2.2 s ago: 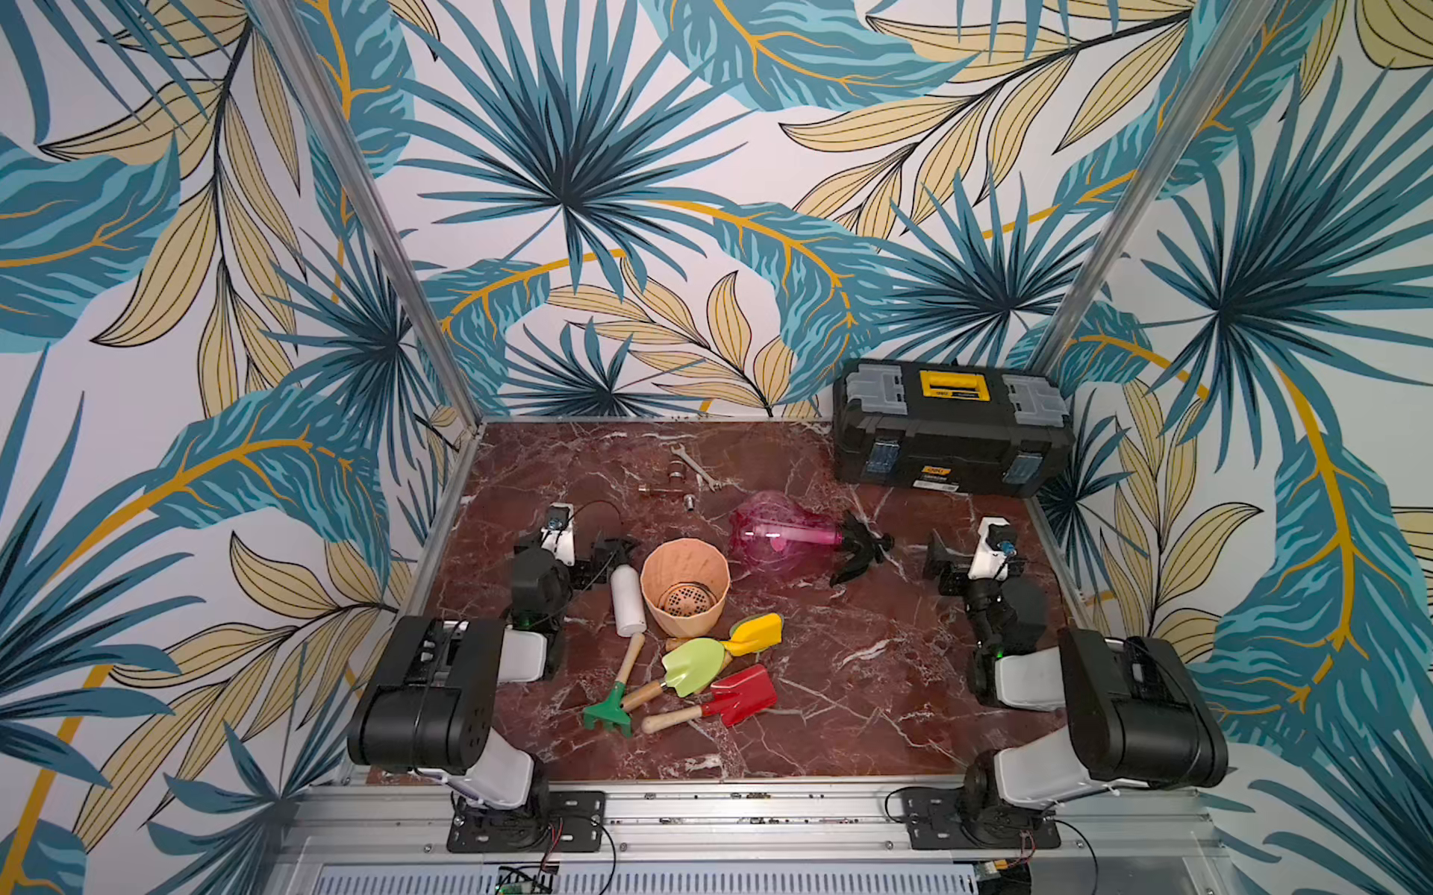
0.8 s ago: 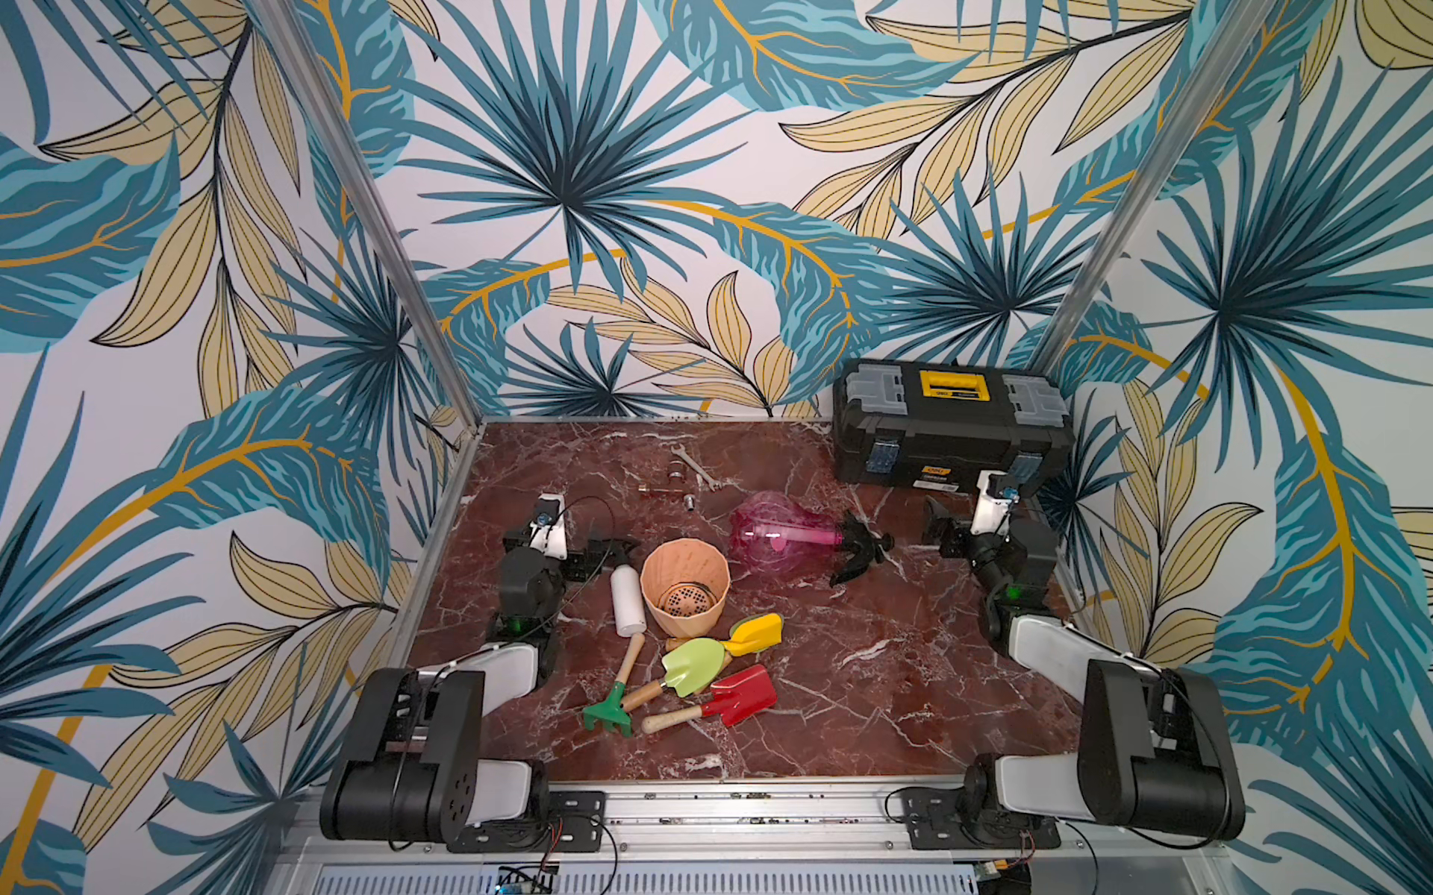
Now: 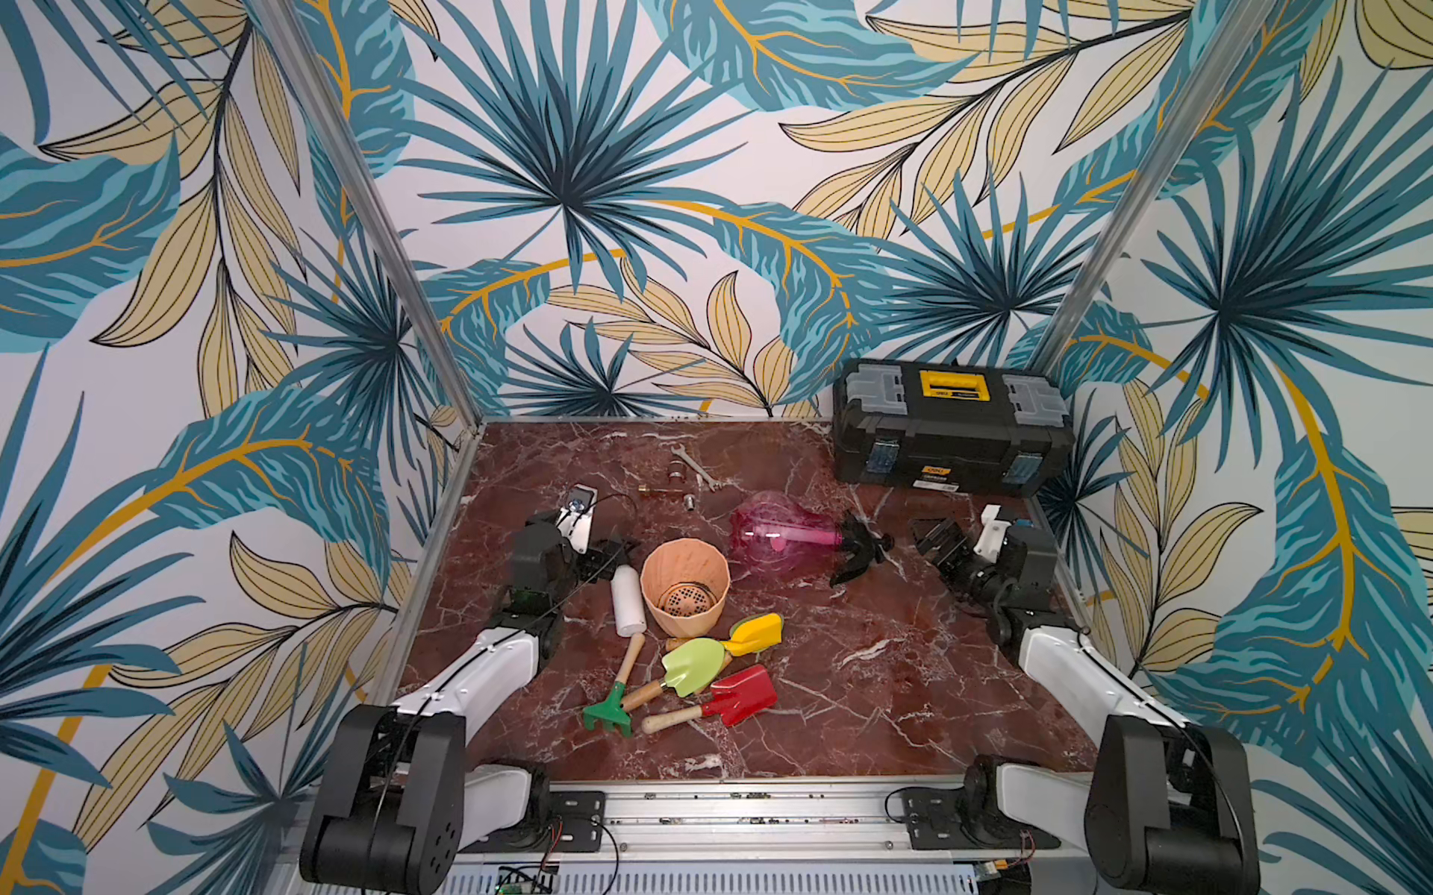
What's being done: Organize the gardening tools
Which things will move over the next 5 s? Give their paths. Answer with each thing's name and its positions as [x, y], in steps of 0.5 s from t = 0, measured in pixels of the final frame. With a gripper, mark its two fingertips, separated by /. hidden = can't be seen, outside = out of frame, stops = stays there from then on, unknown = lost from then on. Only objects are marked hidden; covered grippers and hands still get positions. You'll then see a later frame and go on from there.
pink spray bottle: [797, 537] [797, 537] [797, 537] [797, 537] [797, 537] [797, 536] [797, 531] [800, 520] [812, 516] [824, 511] [836, 508]
robot's right gripper: [910, 522]/[934, 554] [900, 553]/[898, 589] [880, 555]/[872, 586] [871, 533]/[862, 560] [865, 530]/[858, 551] [862, 537]/[857, 550] [862, 535]/[858, 547] [873, 499]/[873, 509] [884, 457]/[893, 465] [848, 462]/[865, 462] [854, 468]/[872, 467]

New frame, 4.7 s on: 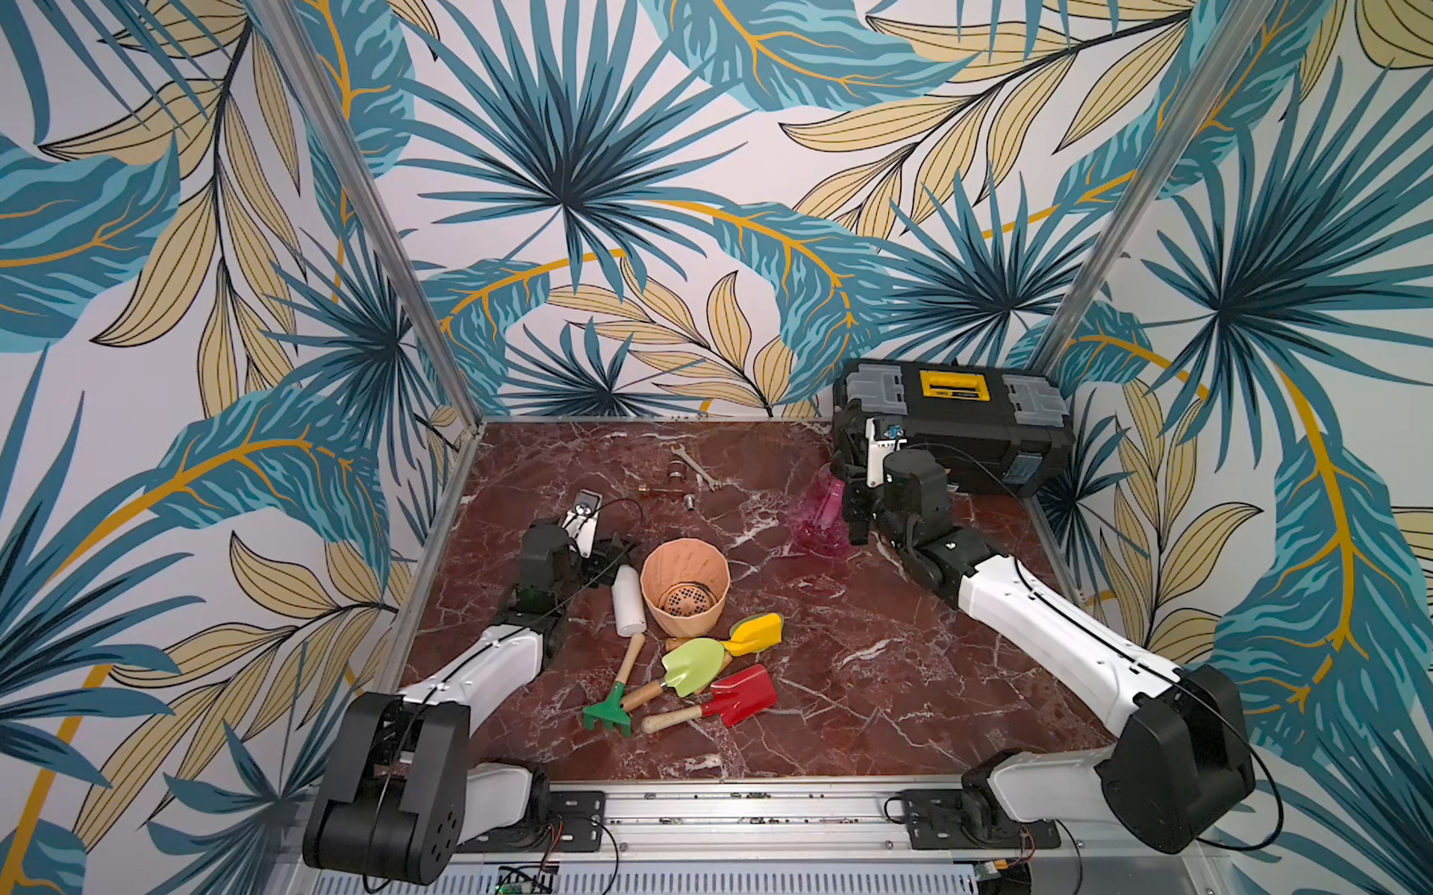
terracotta flower pot: [685, 586] [685, 586] [685, 586] [685, 586] [685, 586] [685, 586] [687, 585] [690, 582] [710, 517] [699, 533] [699, 533]
robot's right gripper: [849, 467]/[867, 466] [855, 468]/[873, 468] [843, 471]/[897, 472] [856, 466]/[916, 465] [769, 505]/[814, 486] [703, 546]/[730, 526] [709, 563]/[721, 554] [717, 552]/[719, 550] [739, 493]/[741, 492] [728, 509]/[730, 508] [717, 515]/[740, 501]

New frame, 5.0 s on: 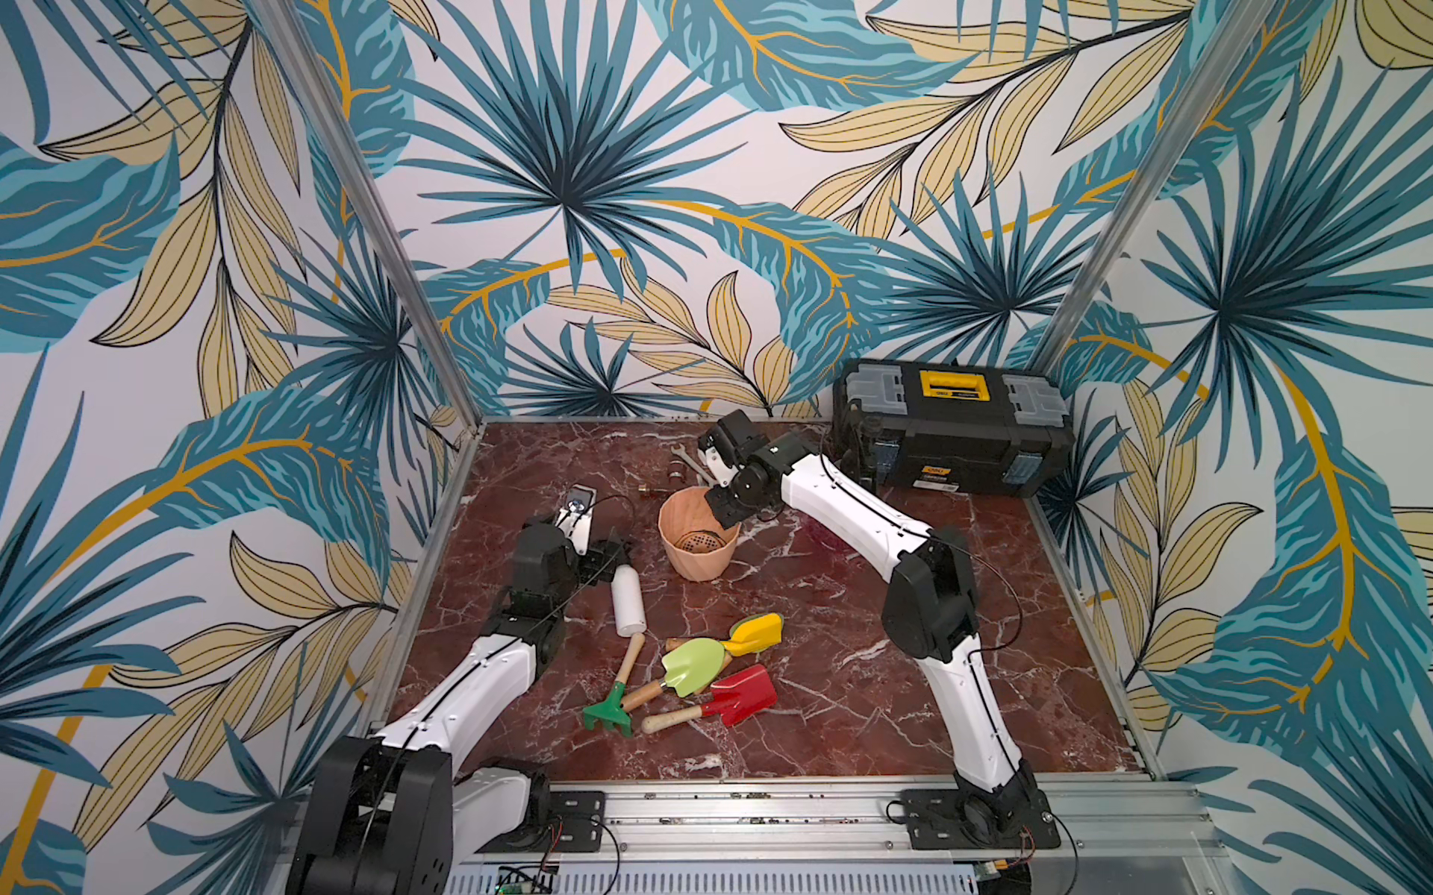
yellow shovel: [737, 638] [737, 638] [737, 638] [737, 638] [737, 638] [737, 638] [737, 638] [735, 636] [743, 607] [744, 558] [742, 506]
robot's right gripper: [717, 515]/[740, 501] [721, 505]/[750, 488] [739, 594]/[765, 570] [742, 615]/[770, 594] [759, 607]/[793, 598] [763, 635]/[788, 643] [760, 640]/[773, 647] [767, 631]/[770, 632] [775, 600]/[778, 600] [787, 560]/[789, 559] [777, 493]/[779, 491]

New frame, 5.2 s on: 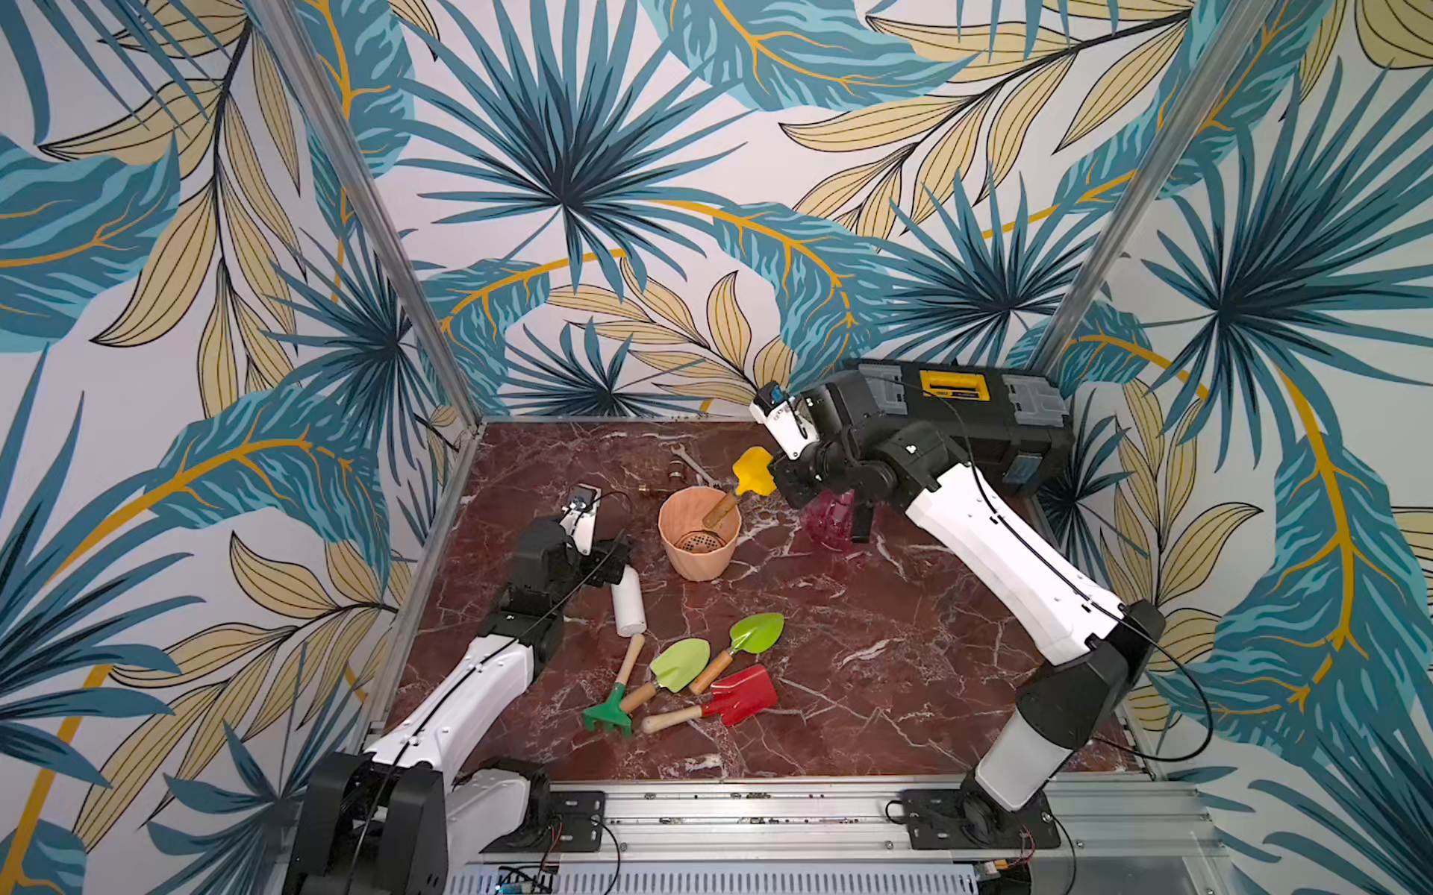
yellow shovel: [741, 486] [731, 497] [724, 507] stops
robot's left gripper: [569, 519]/[624, 534] [569, 518]/[624, 533] [569, 519]/[624, 534] [569, 519]/[624, 534] [572, 517]/[628, 531] [616, 531]/[672, 554] [655, 562]/[706, 599] [695, 589]/[734, 636] [701, 585]/[737, 634] [695, 582]/[733, 631] [688, 574]/[728, 622]
robot's right gripper: [771, 468]/[774, 466] [752, 469]/[754, 467] [735, 490]/[741, 485] [729, 488]/[742, 476] [744, 502]/[767, 488] [762, 553]/[795, 540] [775, 571]/[809, 562] [795, 562]/[833, 556] [787, 622]/[822, 631] [796, 629]/[812, 658] [771, 621]/[779, 648]

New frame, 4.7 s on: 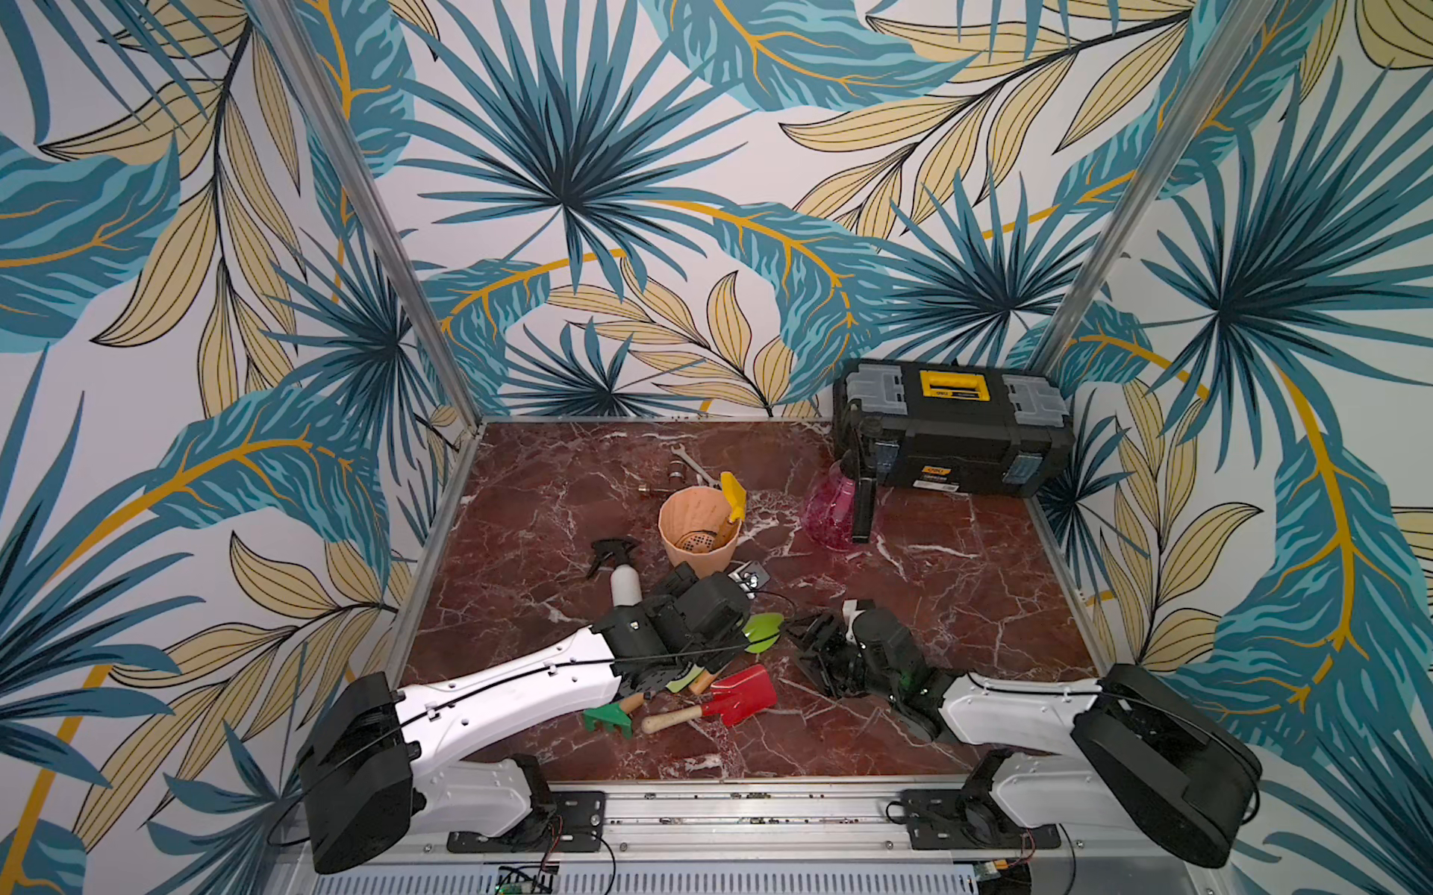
bright green trowel: [741, 647] [741, 647] [741, 645] [741, 642] [737, 635] [737, 568] [722, 517] [704, 482] [683, 504] [683, 516] [681, 521]
robot's left gripper: [692, 579]/[731, 627] [686, 573]/[725, 621] [684, 573]/[723, 621] [684, 573]/[723, 621] [683, 572]/[722, 620] [671, 560]/[716, 605] [649, 551]/[703, 591] stops
robot's right gripper: [782, 626]/[794, 654] [764, 622]/[771, 646] [755, 624]/[758, 637] [755, 617]/[757, 623] [754, 616]/[754, 616] [750, 558]/[750, 559] [750, 512]/[750, 512] [698, 470]/[699, 469] [674, 496]/[674, 495] [674, 509]/[674, 508] [674, 515]/[675, 514]

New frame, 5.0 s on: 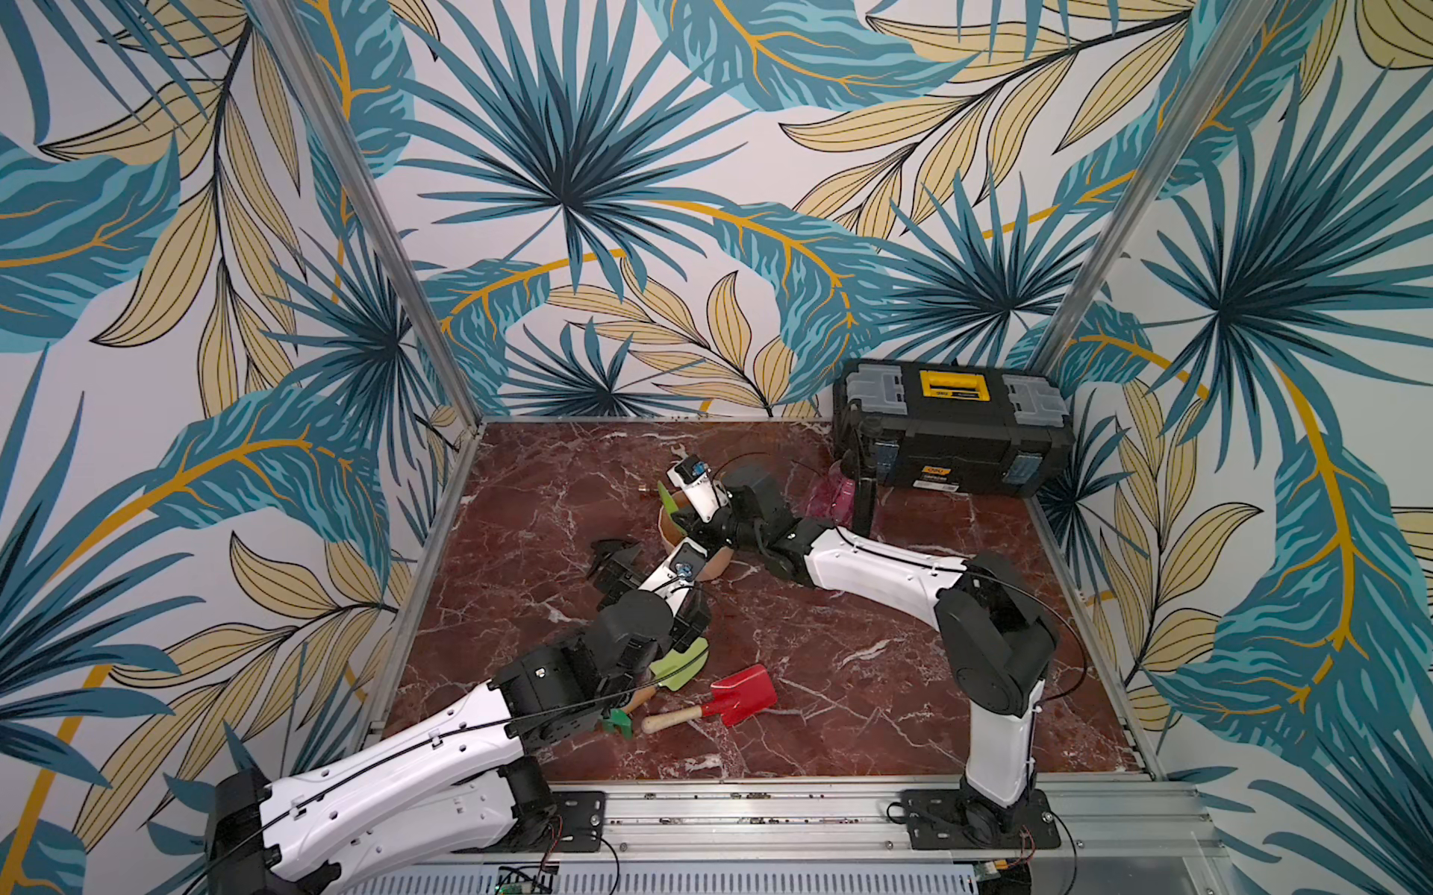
pale green trowel: [669, 671] [669, 671] [669, 671] [669, 671] hidden hidden [669, 671] [672, 669] [674, 667] [687, 647] [699, 606]
green hand rake: [616, 691] [616, 691] [616, 691] [616, 691] hidden hidden [616, 691] [616, 691] [616, 691] hidden [582, 649]
robot's left gripper: [642, 550]/[699, 589] [641, 550]/[697, 588] [641, 550]/[697, 588] [663, 578]/[709, 622] [679, 619]/[714, 669] [694, 633]/[711, 673] [687, 656]/[697, 681] [687, 666]/[690, 678] [688, 666]/[688, 667] [709, 650]/[709, 651] [719, 612]/[720, 613]
robot's right gripper: [674, 515]/[675, 514] [666, 519]/[681, 505] [684, 505]/[707, 494] [759, 517]/[793, 518] [826, 517]/[875, 526] [857, 510]/[912, 521] [863, 507]/[916, 516] [868, 504]/[917, 513] [864, 504]/[911, 512] stops

